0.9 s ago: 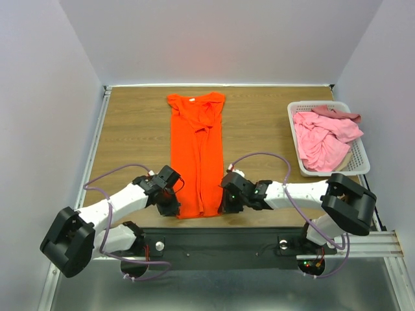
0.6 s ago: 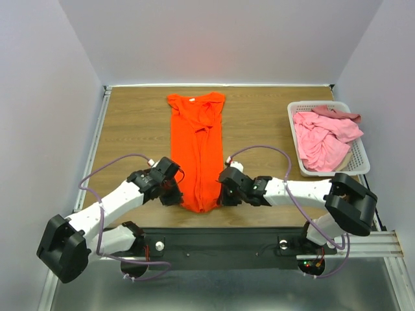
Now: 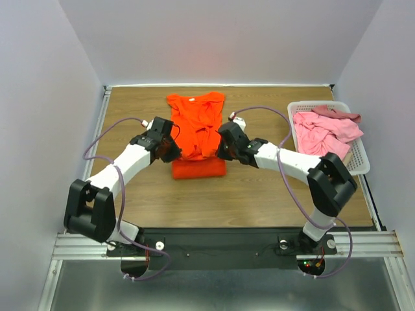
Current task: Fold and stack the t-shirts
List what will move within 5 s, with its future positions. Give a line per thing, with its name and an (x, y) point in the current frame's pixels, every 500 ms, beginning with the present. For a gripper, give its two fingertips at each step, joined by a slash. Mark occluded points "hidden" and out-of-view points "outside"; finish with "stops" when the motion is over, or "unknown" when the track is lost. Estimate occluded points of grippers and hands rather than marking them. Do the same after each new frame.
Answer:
orange t-shirt: (197, 135) (197, 131) (197, 130) (197, 130) (197, 130) (197, 130) (197, 131) (196, 135) (198, 139) (203, 154) (202, 146)
robot's left gripper: (180, 156)/(181, 155) (177, 139)/(178, 138) (170, 135)/(186, 126) (163, 170)/(181, 159) (172, 164)/(178, 160) (176, 162)/(176, 161) (177, 166)/(177, 165) (180, 171)/(181, 170) (185, 178)/(185, 177) (194, 183)/(194, 182) (188, 161)/(188, 161)
robot's right gripper: (217, 153)/(217, 153) (215, 135)/(215, 135) (205, 130)/(223, 133) (211, 152)/(230, 151) (205, 137)/(224, 135) (206, 120)/(225, 120) (218, 140)/(237, 142) (216, 168)/(229, 170) (231, 174)/(231, 174) (241, 169)/(241, 169) (225, 131)/(225, 131)

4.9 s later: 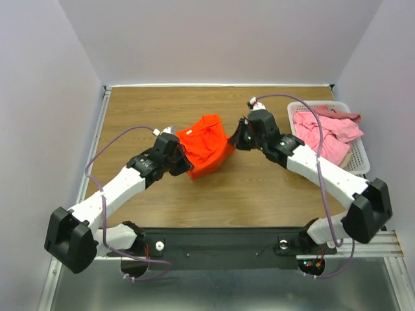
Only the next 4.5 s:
orange t-shirt: (202, 146) (201, 144) (200, 141) (200, 140) (200, 140) (195, 135) (165, 121) (145, 114) (136, 112) (133, 112)
robot's left gripper: (192, 166)/(193, 166) (176, 149)/(176, 148) (172, 135)/(173, 135) (162, 136)/(178, 125) (166, 146)/(182, 137) (173, 133)/(173, 133) (144, 107)/(144, 107) (122, 106)/(122, 106) (99, 100)/(119, 100) (141, 94)/(164, 86)
robot's right gripper: (230, 140)/(230, 140) (219, 119)/(219, 119) (216, 114)/(216, 114) (215, 114)/(233, 116) (232, 140)/(252, 142) (244, 153)/(264, 155) (251, 156)/(272, 158) (257, 157)/(279, 160) (259, 152)/(280, 157) (260, 157)/(281, 161)

